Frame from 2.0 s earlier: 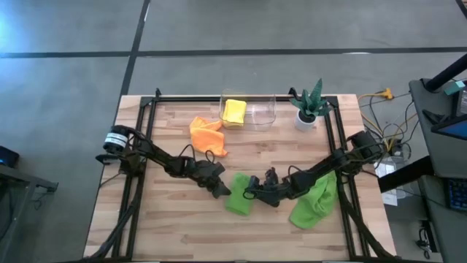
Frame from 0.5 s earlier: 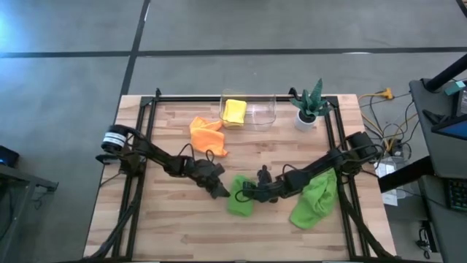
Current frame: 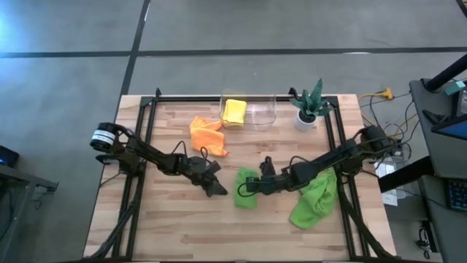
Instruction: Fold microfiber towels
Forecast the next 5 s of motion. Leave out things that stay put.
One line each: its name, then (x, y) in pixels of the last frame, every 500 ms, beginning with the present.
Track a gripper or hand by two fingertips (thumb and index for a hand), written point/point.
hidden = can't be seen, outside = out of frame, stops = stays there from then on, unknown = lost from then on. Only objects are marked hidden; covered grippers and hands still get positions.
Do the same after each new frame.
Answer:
folded green towel: (247, 188) (249, 169) (248, 133) (250, 122) (252, 111) (253, 109) (252, 114) (252, 113) (255, 115) stops
robot's left gripper: (227, 192)/(228, 194) (226, 191)/(227, 192) (214, 178)/(214, 179) (208, 171)/(207, 173) (209, 163)/(209, 164) stops
robot's right gripper: (248, 186)/(248, 186) (250, 168)/(250, 168) (250, 133)/(250, 133) (250, 106)/(250, 106) (252, 103)/(252, 103) (254, 111)/(254, 111) (256, 114)/(256, 114) (254, 113)/(258, 114) (258, 106)/(262, 106) (255, 112)/(256, 109) (260, 124)/(260, 118)

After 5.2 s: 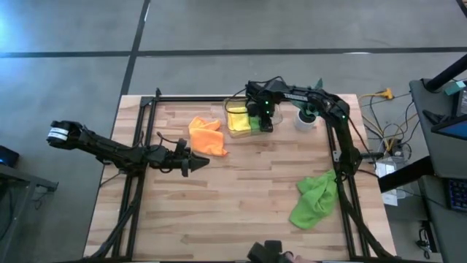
human hand: (286, 261)/(288, 254) (281, 254)/(279, 241) (282, 251)/(281, 236) (287, 256)/(285, 243) outside outside outside outside outside outside outside
robot's right gripper: (262, 127)/(262, 121) (256, 114)/(255, 107) (257, 113)/(257, 106) (252, 118)/(253, 112) (252, 128)/(251, 122) (249, 126)/(249, 126) (243, 129)/(243, 129) (242, 129)/(242, 129) (242, 129)/(242, 129) (241, 129)/(241, 125) (249, 117)/(249, 113)

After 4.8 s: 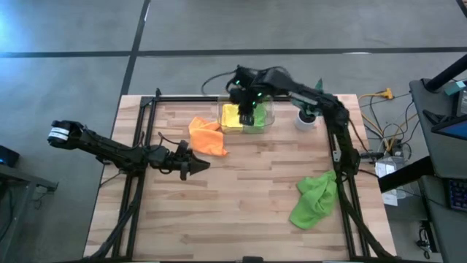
green towel with tag: (314, 199) (314, 199) (314, 199) (314, 199) (314, 199) (314, 199) (314, 199) (308, 196) (267, 189) (233, 181) (240, 172)
robot's left gripper: (210, 165)/(210, 166) (210, 163)/(210, 165) (211, 159)/(210, 161) (211, 159)/(210, 160) (211, 159)/(210, 161) (210, 160)/(210, 162) (210, 164)/(210, 166) (210, 166)/(209, 167) (210, 166)/(209, 168) (210, 163)/(209, 165) (222, 166)/(221, 171)
robot's right gripper: (239, 115)/(239, 110) (280, 149)/(280, 145) (310, 197)/(310, 193) (301, 224)/(299, 217) (293, 220)/(292, 214) (290, 227)/(291, 222) (291, 223)/(293, 219) (287, 214)/(287, 214) (262, 178)/(262, 178) (249, 168)/(249, 168) (245, 149)/(245, 149)

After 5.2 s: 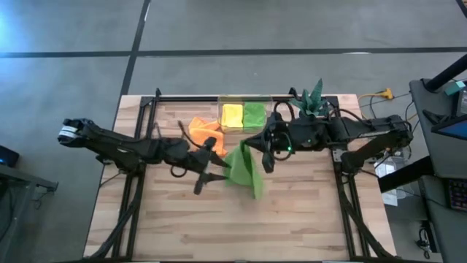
green towel with tag: (243, 169) (245, 150) (236, 142) (246, 150) (249, 154) (245, 154) (241, 155) (236, 155) (230, 173) (232, 208) (233, 233)
robot's left gripper: (231, 168)/(229, 177) (225, 163)/(226, 176) (220, 152)/(225, 159) (212, 147)/(217, 154) (224, 151)/(228, 159) (231, 152)/(235, 161) (233, 149)/(237, 156) (221, 142)/(221, 142) (193, 136)/(193, 136) (184, 192)/(184, 192) (194, 214)/(194, 214)
robot's right gripper: (245, 141)/(245, 141) (247, 119)/(247, 119) (243, 113)/(243, 113) (252, 118)/(252, 118) (254, 122)/(254, 122) (254, 119)/(254, 119) (254, 117)/(254, 117) (259, 131)/(259, 131) (268, 160)/(268, 160) (281, 214)/(281, 214) (296, 235)/(296, 235)

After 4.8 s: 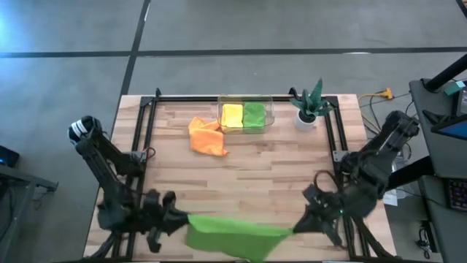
green towel with tag: (235, 237) (231, 227) (233, 212) (233, 201) (230, 194) (228, 190) (228, 190) (241, 193) (249, 194) stops
robot's left gripper: (194, 218)/(194, 218) (199, 201)/(199, 201) (210, 180)/(210, 180) (206, 155)/(206, 155) (208, 152)/(211, 154) (203, 145)/(211, 153) (202, 143)/(211, 152) (201, 139)/(209, 148) (207, 149)/(213, 156) (210, 159)/(215, 165) (211, 163)/(215, 168)
robot's right gripper: (293, 231)/(293, 231) (292, 218)/(292, 218) (283, 187)/(283, 187) (281, 168)/(281, 168) (275, 164)/(275, 164) (257, 175)/(259, 172) (251, 193)/(252, 189) (267, 195)/(268, 192) (261, 181)/(261, 178) (247, 157)/(249, 152) (246, 155)/(247, 149)

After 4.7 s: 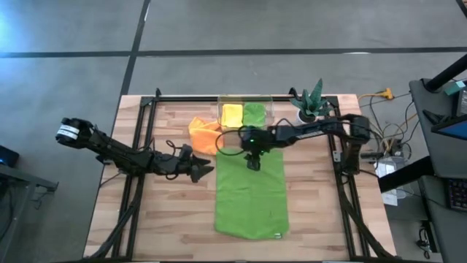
green towel with tag: (251, 194) (251, 193) (251, 192) (251, 191) (251, 194) (251, 207) (251, 211) stops
robot's left gripper: (211, 162)/(215, 167) (211, 164)/(215, 169) (211, 164)/(215, 169) (211, 164)/(215, 169) (211, 164)/(215, 170) (210, 164)/(214, 170) (211, 165)/(214, 171) (211, 168)/(214, 175) (211, 168)/(214, 175) (219, 178)/(219, 186) (229, 217)/(225, 232)
robot's right gripper: (245, 158)/(246, 151) (246, 155)/(247, 149) (248, 154)/(248, 153) (247, 152)/(247, 152) (246, 168)/(246, 168) (253, 199)/(253, 199) (248, 217)/(248, 217) (249, 227)/(249, 226) (249, 235)/(249, 228) (267, 216)/(267, 209) (278, 208)/(278, 201)

